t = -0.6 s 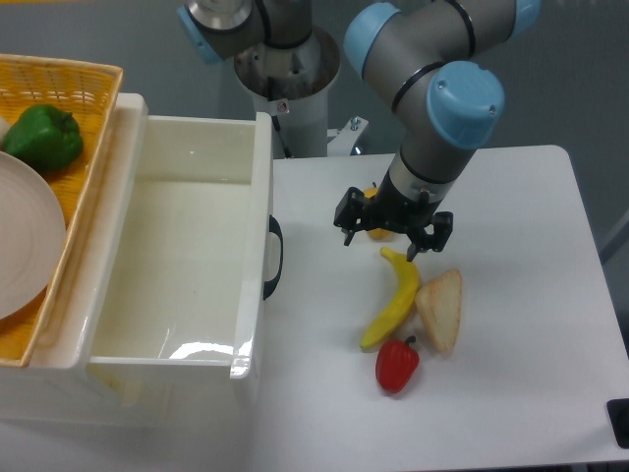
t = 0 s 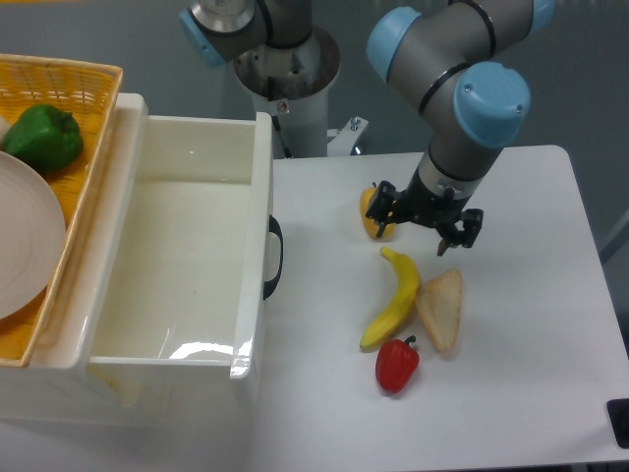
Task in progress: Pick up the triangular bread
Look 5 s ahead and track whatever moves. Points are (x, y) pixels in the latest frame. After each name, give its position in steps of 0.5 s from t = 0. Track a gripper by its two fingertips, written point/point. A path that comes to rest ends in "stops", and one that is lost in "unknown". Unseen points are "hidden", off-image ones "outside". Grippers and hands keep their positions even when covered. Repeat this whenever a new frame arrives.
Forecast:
gripper: (435, 253)/(379, 235) (462, 248)/(407, 234) (468, 259)/(413, 246) (464, 280)/(412, 266) (458, 287)/(407, 273) (456, 291)/(406, 276) (454, 294)/(404, 279) (450, 302)/(401, 286) (432, 300)/(418, 295) (429, 298)/(429, 298) (443, 300)/(443, 300)

